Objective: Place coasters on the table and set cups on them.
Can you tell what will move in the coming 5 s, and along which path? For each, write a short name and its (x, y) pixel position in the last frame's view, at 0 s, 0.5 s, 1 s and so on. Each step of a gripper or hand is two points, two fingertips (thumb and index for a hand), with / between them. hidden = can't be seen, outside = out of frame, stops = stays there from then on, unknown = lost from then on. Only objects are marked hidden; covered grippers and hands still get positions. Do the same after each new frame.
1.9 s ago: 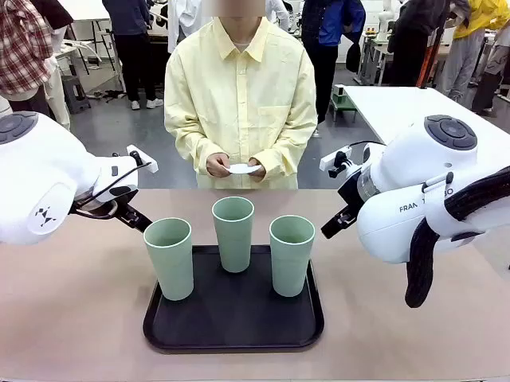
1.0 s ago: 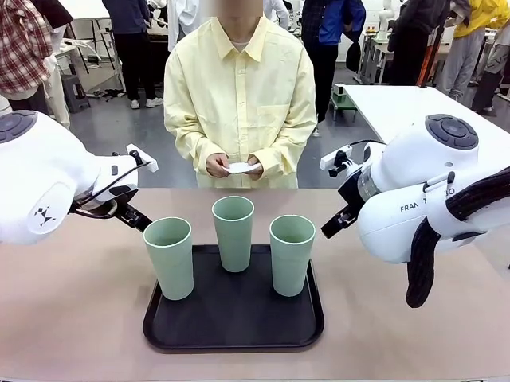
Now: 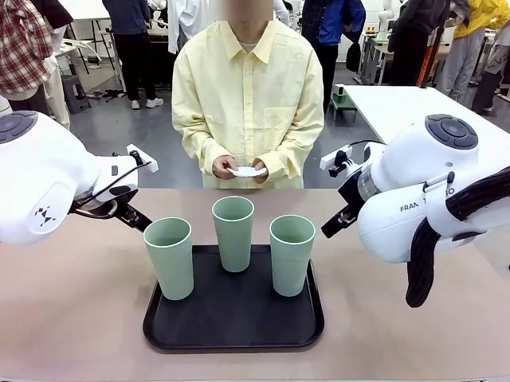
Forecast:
white scalloped coaster: (247, 171) (253, 172) (246, 171) (244, 171) (242, 171) (240, 171) (232, 173) (224, 174) (209, 179) (164, 198) (120, 216)
hand on the left: (236, 169)/(234, 174) (242, 169)/(241, 175) (236, 169)/(234, 174) (235, 169)/(233, 175) (233, 169)/(232, 175) (232, 169)/(230, 175) (223, 171)/(222, 176) (215, 172)/(213, 177) (204, 174)/(202, 179) (182, 181)/(177, 186) (160, 187)/(153, 193)
robot's left gripper: (152, 234)/(126, 217) (128, 196)/(100, 175) (84, 251)/(54, 230) (72, 253)/(40, 232) (49, 194)/(45, 198) outside/(3, 196) outside outside/(4, 213) stops
robot's right gripper: (353, 215)/(326, 233) (369, 195)/(338, 211) (428, 212)/(392, 236) (441, 215)/(404, 240) (417, 207)/(396, 207) (456, 230)/(445, 211) (508, 238)/(506, 211) outside stops

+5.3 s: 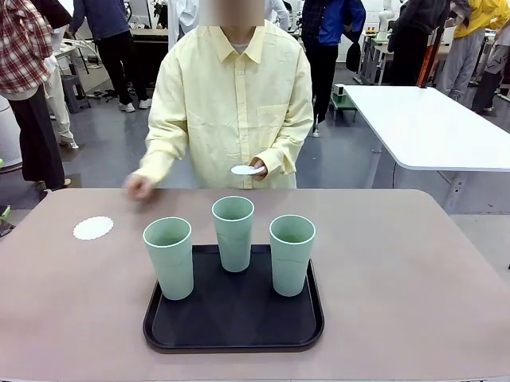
white scalloped coaster: (247, 169) (237, 169) (233, 169) (235, 169) (243, 168) (245, 169) stops
white scalloped coaster: (248, 170) (238, 169) (233, 170) (236, 170) (244, 169) (246, 170) stops
hand on the left: (147, 191)/(139, 197) (227, 168)/(225, 174) (223, 169)/(222, 174) (226, 169)/(224, 174) (233, 167)/(233, 173) (236, 167)/(234, 173) stops
hand on the right: (254, 166)/(253, 174) (245, 166)/(242, 174) (241, 166)/(238, 174) (242, 166)/(240, 174) (250, 165)/(248, 172) (252, 165)/(251, 173) stops
robot's left gripper: outside/(6, 212) outside/(5, 212) (21, 176)/(17, 208) (74, 206)/(55, 199) (71, 232)/(55, 209) (69, 231)/(53, 210) (82, 214)/(91, 188) (90, 231)/(112, 207) (80, 240)/(106, 216) (80, 239)/(105, 216) (92, 237)/(111, 215)

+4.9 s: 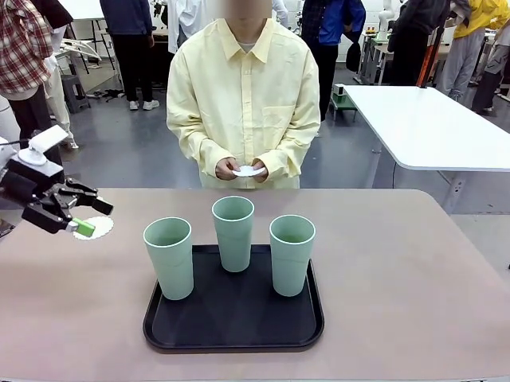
pale green cup: (171, 259) (171, 259) (171, 259) (171, 259) (171, 259) (171, 259) (172, 260) (173, 261) (174, 261) (174, 261) (168, 244)
robot's left gripper: (92, 231)/(110, 210) (97, 265)/(120, 237) (112, 261)/(131, 234) (132, 257)/(152, 233) (145, 262)/(166, 237) (152, 271)/(175, 246) (155, 284)/(180, 259) (160, 289)/(187, 263) (165, 291)/(191, 265) (181, 283)/(187, 277) (166, 271)/(188, 248)

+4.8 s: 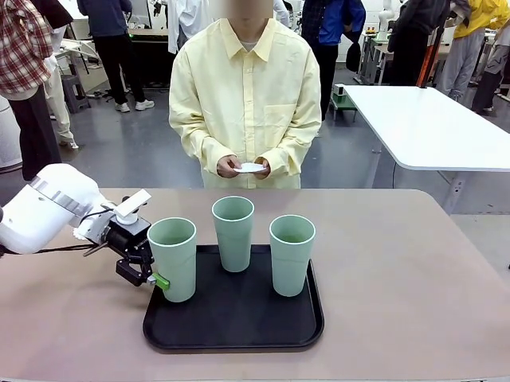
pale green cup: (175, 259) (158, 221) (141, 183) (88, 157) (45, 141) (41, 142) (41, 143) (48, 152) (61, 168) (72, 184) (77, 193)
robot's left gripper: (169, 287)/(192, 265) (149, 225)/(168, 206) (140, 211)/(158, 194) (94, 182)/(109, 166) (56, 167)/(64, 152) (50, 166)/(56, 153) (51, 166)/(57, 153) (55, 174)/(62, 161) (69, 192)/(75, 178) (78, 205)/(85, 191) (81, 213)/(89, 200)

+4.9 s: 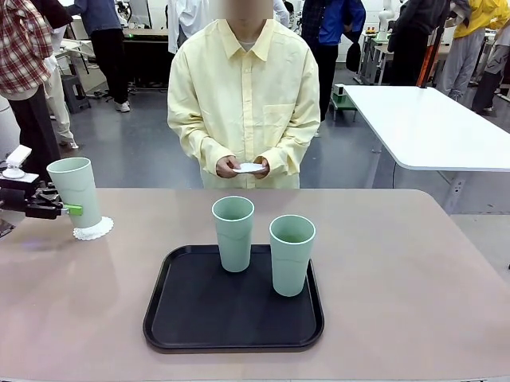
pale green cup: (76, 192) (77, 196) (78, 199) stops
robot's left gripper: (81, 212)/(88, 198) (81, 217)/(91, 203) (81, 221)/(91, 206) (83, 223)/(93, 208) (76, 228)/(89, 211) (68, 227)/(80, 209) (45, 216)/(57, 198) (30, 177)/(31, 157) (20, 199)/(15, 180) (29, 195)/(22, 179) (28, 195)/(22, 179)

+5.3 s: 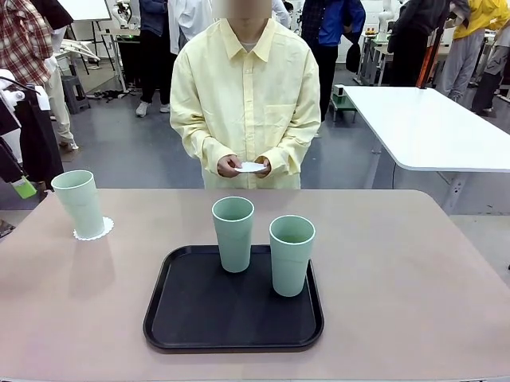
white scalloped coaster: (250, 167) (250, 166) (250, 166) (249, 166) (249, 166) (249, 166) (247, 172) (238, 202) (237, 212) stops
white scalloped coaster: (251, 168) (251, 167) (250, 167) (249, 167) (250, 167) (251, 166) (253, 164) (261, 157) (259, 155) (249, 158) (234, 162)
hand on the left: (241, 166)/(239, 172) (241, 166)/(239, 171) (240, 166)/(239, 171) (240, 166)/(238, 171) (240, 165)/(238, 171) (239, 164)/(238, 170) (235, 168)/(235, 174) (225, 193)/(222, 198) (227, 197)/(221, 203) (229, 186)/(223, 191) (224, 167)/(222, 172)
hand on the right: (265, 164)/(256, 171) (265, 163)/(256, 170) (264, 163)/(255, 170) (264, 163)/(254, 170) (264, 163)/(254, 170) (264, 162)/(255, 169) (265, 160)/(256, 168) (272, 153)/(264, 161) (271, 151)/(262, 159) (260, 154)/(253, 162) (243, 159)/(239, 166)
robot's left gripper: (28, 195)/(22, 179) (37, 183)/(19, 170) (44, 185)/(12, 180) outside outside outside stops

